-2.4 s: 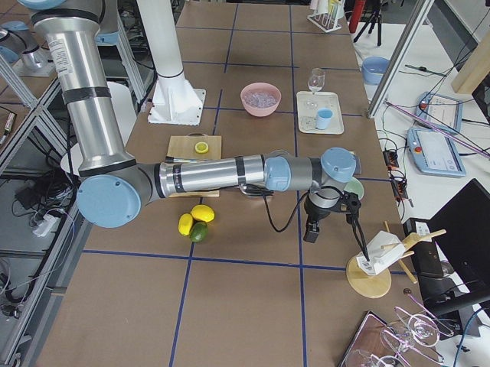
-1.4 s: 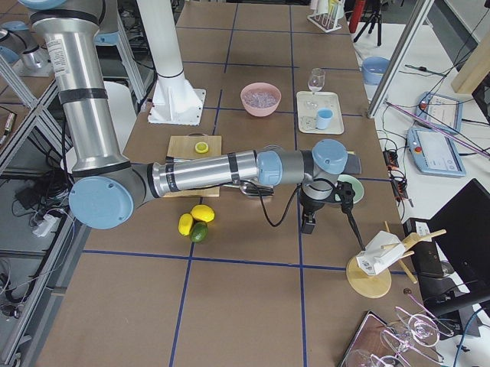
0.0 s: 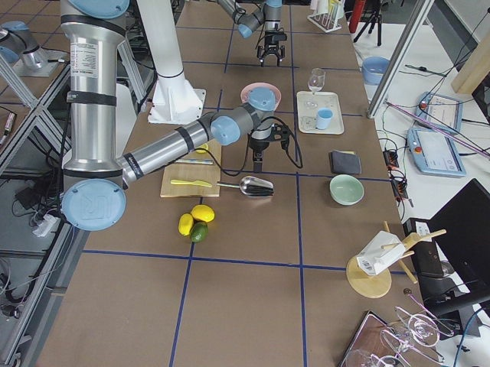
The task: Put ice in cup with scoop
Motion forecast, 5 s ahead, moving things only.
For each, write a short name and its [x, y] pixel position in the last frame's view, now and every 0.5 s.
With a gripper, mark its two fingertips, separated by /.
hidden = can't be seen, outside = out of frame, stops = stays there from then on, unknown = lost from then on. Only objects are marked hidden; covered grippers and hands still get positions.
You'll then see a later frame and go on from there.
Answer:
metal scoop: [252, 186] [252, 186] [252, 186] [252, 185] [253, 183] [253, 181] [257, 161] [258, 140] [258, 119] [257, 98] [255, 92]
robot's left gripper: [277, 69]/[263, 69] [276, 78]/[261, 78] [276, 78]/[261, 79] [276, 78]/[261, 78] [276, 78]/[261, 78] [275, 79]/[260, 79] [268, 86]/[252, 85] [269, 90]/[254, 89] stops
robot's right gripper: [256, 153]/[256, 172] [245, 160]/[240, 177] [237, 174]/[232, 191] [231, 177]/[227, 194] [229, 182]/[226, 196] [231, 182]/[230, 186] [233, 164]/[233, 168] [236, 133]/[236, 137] [239, 99]/[240, 102] [238, 96]/[241, 98] [238, 96]/[241, 98]

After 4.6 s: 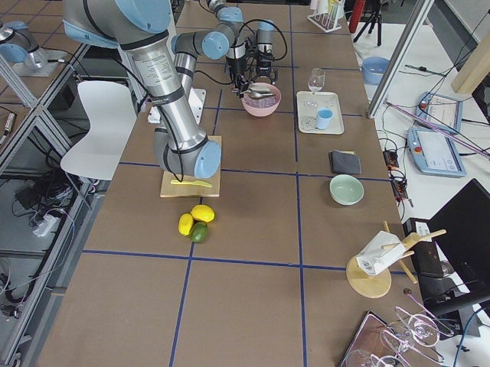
robot's right gripper: [238, 97]/[241, 99] [238, 96]/[241, 98] [238, 95]/[242, 96] [240, 92]/[244, 92] [243, 87]/[247, 88] [243, 92]/[247, 93] [245, 99]/[249, 100] [244, 107]/[248, 108] [244, 110]/[247, 111] stops

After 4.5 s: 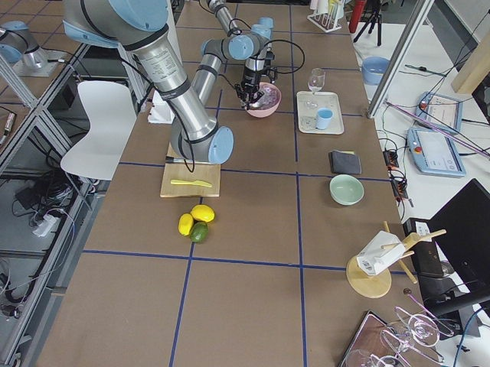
metal scoop: [260, 99] [261, 98] [262, 98] [263, 96] [266, 93] [269, 90] [276, 91] [292, 96] [306, 101] [306, 105] [307, 109]
robot's right gripper: [243, 109]/[246, 111] [243, 113]/[247, 114] [243, 113]/[247, 115] [246, 109]/[250, 111] [246, 106]/[250, 108] [247, 106]/[250, 108] [255, 104]/[258, 107] [273, 107]/[276, 109] [288, 106]/[290, 108] [290, 107]/[293, 109] [290, 110]/[293, 112]

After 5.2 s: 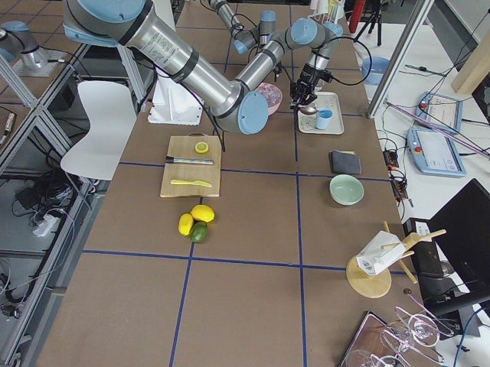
metal scoop: [308, 110] [308, 112] [309, 113] [300, 129] [288, 148] [276, 168] [272, 179] [270, 182] stops
robot's left gripper: [275, 84]/[259, 84] [275, 83]/[259, 84] [276, 82]/[260, 83] [278, 77]/[262, 78] [280, 70]/[264, 71] [286, 56]/[272, 59] [287, 39]/[275, 44] [286, 30]/[274, 35] [286, 29]/[274, 35] [286, 28]/[274, 34] [284, 24]/[272, 30]
robot's right gripper: [290, 110]/[294, 112] [293, 109]/[297, 111] [292, 109]/[295, 112] [275, 124]/[277, 127] [256, 145]/[257, 149] [249, 167]/[249, 171] [245, 179]/[245, 183] [243, 184]/[243, 188] [243, 185]/[243, 189] [243, 185]/[243, 189] [245, 176]/[244, 188]

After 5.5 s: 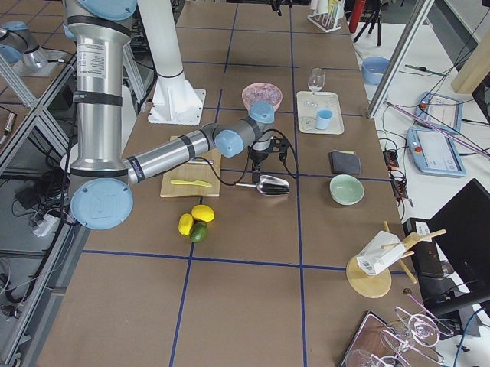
robot's left gripper: [289, 9]/[280, 17] outside/[282, 5] outside outside/[275, 1] outside/[274, 3] outside/[272, 3] outside/[271, 3] outside stops
robot's right gripper: [257, 165]/[256, 183] [271, 181]/[271, 200] [279, 192]/[281, 213] [282, 195]/[283, 216] [279, 201]/[279, 223] [270, 210]/[267, 233] [264, 216]/[261, 240] [266, 216]/[263, 239] [268, 213]/[265, 236] [268, 211]/[265, 234] [269, 215]/[264, 239]

